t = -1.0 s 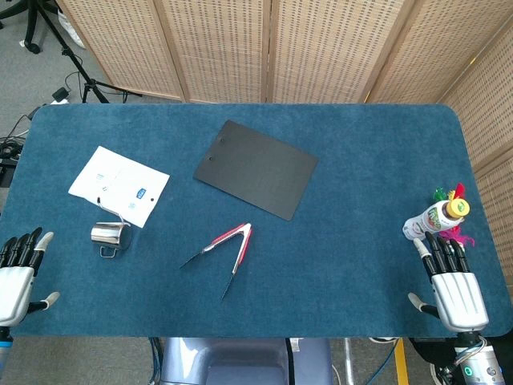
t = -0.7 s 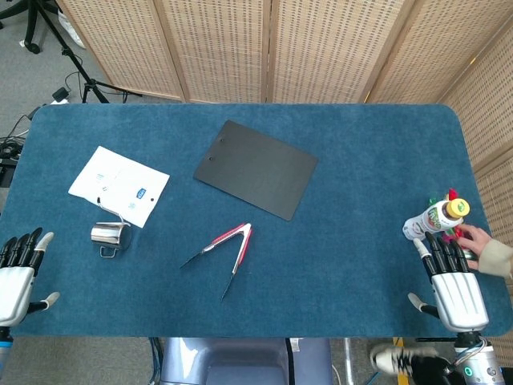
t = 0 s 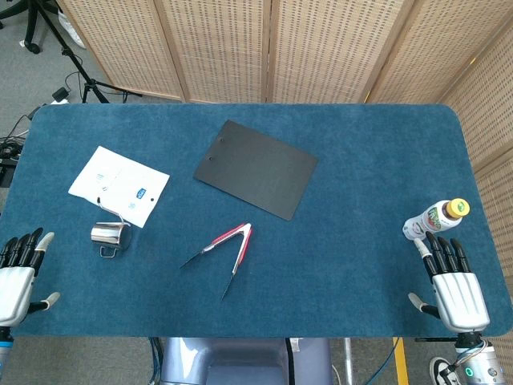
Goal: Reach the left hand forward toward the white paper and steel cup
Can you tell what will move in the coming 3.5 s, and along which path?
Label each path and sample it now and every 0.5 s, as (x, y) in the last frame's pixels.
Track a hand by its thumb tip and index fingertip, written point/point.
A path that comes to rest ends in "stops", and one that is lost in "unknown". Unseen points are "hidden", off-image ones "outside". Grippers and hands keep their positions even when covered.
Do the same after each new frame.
left robot hand: (59, 294)/(52, 233) (57, 287)/(50, 229) (50, 237)/(57, 197) (52, 210)/(71, 183) (49, 190)/(69, 171) (61, 187)/(79, 172) (71, 190)/(90, 176) (76, 195)/(94, 182)

